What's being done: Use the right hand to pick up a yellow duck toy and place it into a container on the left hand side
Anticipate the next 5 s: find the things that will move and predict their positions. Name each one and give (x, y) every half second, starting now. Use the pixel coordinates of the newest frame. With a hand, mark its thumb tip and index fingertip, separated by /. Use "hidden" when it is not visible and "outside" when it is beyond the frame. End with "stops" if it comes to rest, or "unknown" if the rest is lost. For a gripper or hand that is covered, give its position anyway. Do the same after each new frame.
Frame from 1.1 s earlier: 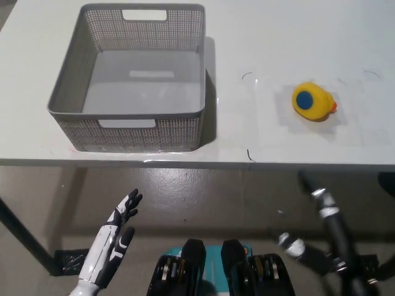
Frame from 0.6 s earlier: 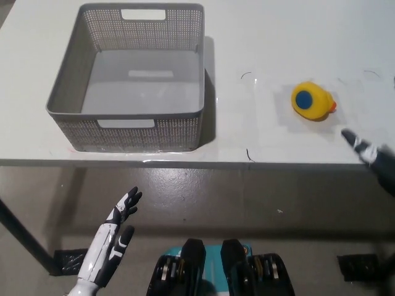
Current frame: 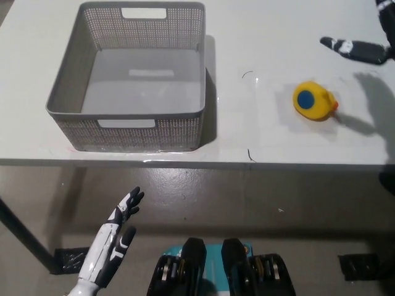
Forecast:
yellow rubber duck: (314, 101) (314, 101) (314, 101) (314, 101) (314, 101) (314, 104) (314, 96) (320, 87) (322, 41) hidden (152, 1)
left robot hand: (133, 227)/(138, 187) (134, 229)/(139, 189) (133, 228)/(138, 187) (135, 228)/(140, 187) (135, 227)/(141, 186) (136, 223)/(142, 183) (137, 220)/(143, 179) (137, 220)/(143, 179) (137, 216)/(143, 176) (137, 219)/(143, 178) (138, 220)/(145, 179)
right robot hand: (321, 40)/(372, 0) (312, 50)/(337, 2) (315, 85)/(328, 51) (312, 95)/(319, 66) (303, 117)/(318, 82) (299, 129)/(320, 90) (310, 114)/(320, 82) (313, 107)/(327, 76) (312, 61)/(334, 31) (255, 9)/(273, 0) (177, 5)/(196, 0)

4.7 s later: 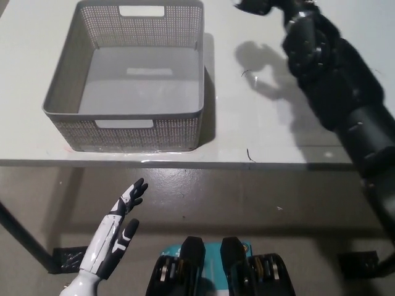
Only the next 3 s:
yellow rubber duck: hidden (152, 1) (145, 82) (154, 104) stops
left robot hand: (136, 220)/(143, 179) (139, 221)/(145, 179) (143, 220)/(149, 179) (145, 218)/(151, 177) (146, 216)/(152, 177) stops
right robot hand: (233, 0)/(248, 0) (149, 8)/(171, 0) (140, 29)/(157, 0) (152, 27)/(173, 0) (212, 24)/(245, 0) (254, 104)/(290, 56) (254, 208)/(287, 146)

